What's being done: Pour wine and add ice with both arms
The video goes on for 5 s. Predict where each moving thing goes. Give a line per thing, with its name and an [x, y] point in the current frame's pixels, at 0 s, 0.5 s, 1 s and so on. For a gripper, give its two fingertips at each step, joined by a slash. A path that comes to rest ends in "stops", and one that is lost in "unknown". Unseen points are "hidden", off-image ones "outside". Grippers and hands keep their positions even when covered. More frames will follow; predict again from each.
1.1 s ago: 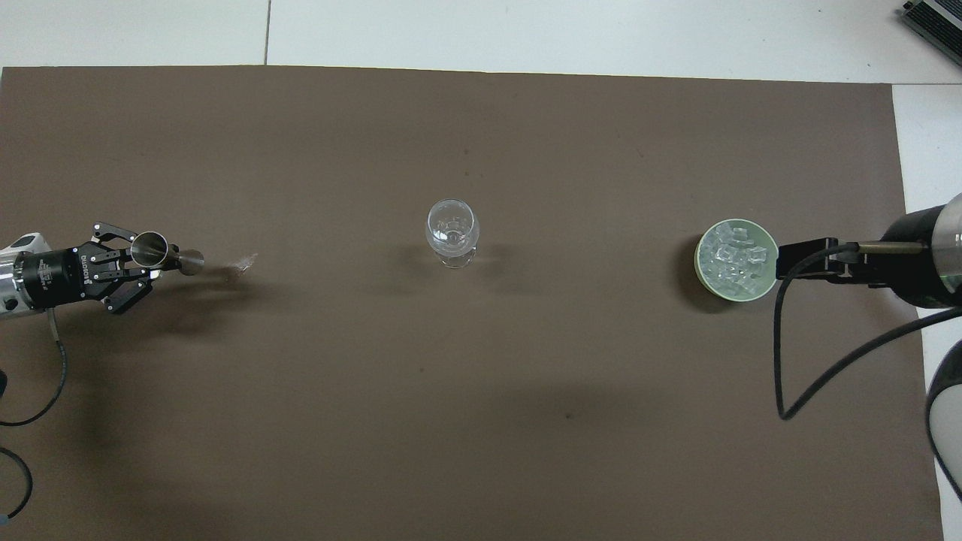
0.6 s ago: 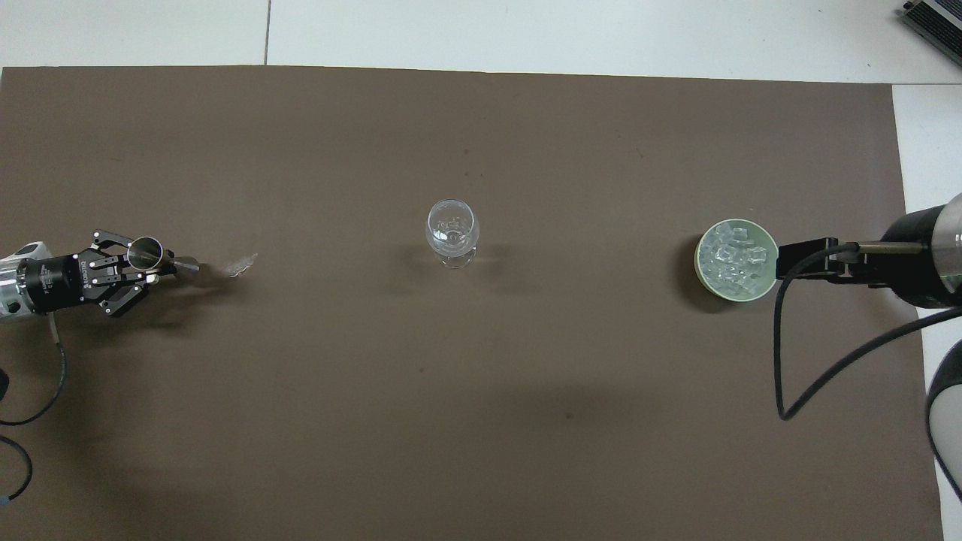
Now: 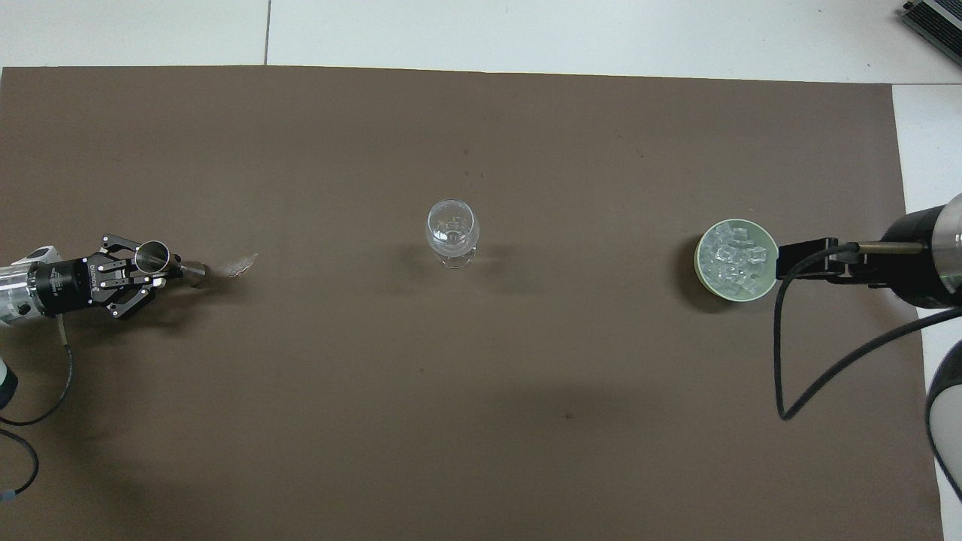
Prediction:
left gripper: [174, 255]/[170, 275] [174, 255]/[170, 275] [177, 257]/[173, 277] [179, 258]/[174, 277] [179, 258]/[174, 277] [180, 252]/[185, 284] [163, 245]/[167, 299] [135, 242]/[135, 305] [108, 238]/[103, 301] [70, 211]/[50, 278] [53, 197]/[14, 258]
right gripper: [780, 255]/[780, 269] [780, 255]/[780, 269] [780, 255]/[780, 269] [780, 255]/[780, 269] [780, 255]/[780, 269] [780, 255]/[780, 269] [770, 245]/[770, 259] [759, 254]/[759, 267] [735, 271]/[735, 285] [724, 275]/[724, 289] [727, 271]/[727, 282]

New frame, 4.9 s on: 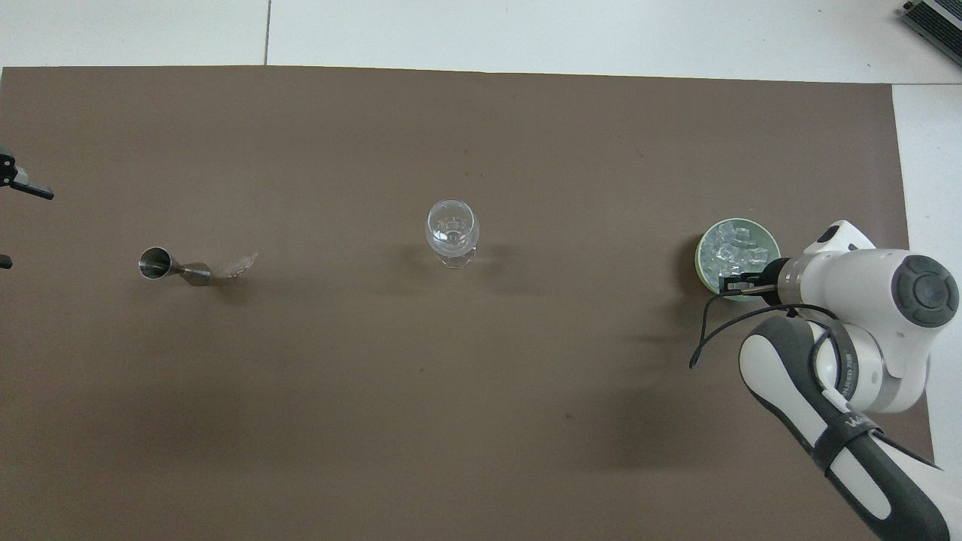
clear ice cube: [729, 272] [735, 268] [723, 240] [666, 186] [508, 170] [440, 175] [433, 190] hidden hidden [451, 231] [451, 231]
left gripper: [53, 195]/[10, 263] [55, 204]/[32, 228] [58, 218]/[47, 218] [68, 235]/[57, 237] [81, 247]/[70, 250] [111, 250]/[103, 255] [133, 252]/[125, 258] stops
right gripper: [726, 272]/[726, 283] [734, 266]/[734, 277] [723, 235]/[723, 246] [666, 181]/[664, 193] [509, 164]/[506, 176] [442, 169]/[437, 181] [434, 185]/[429, 196] [431, 192]/[426, 209] [487, 199]/[485, 216] [594, 220]/[594, 236] [727, 244]/[727, 259]

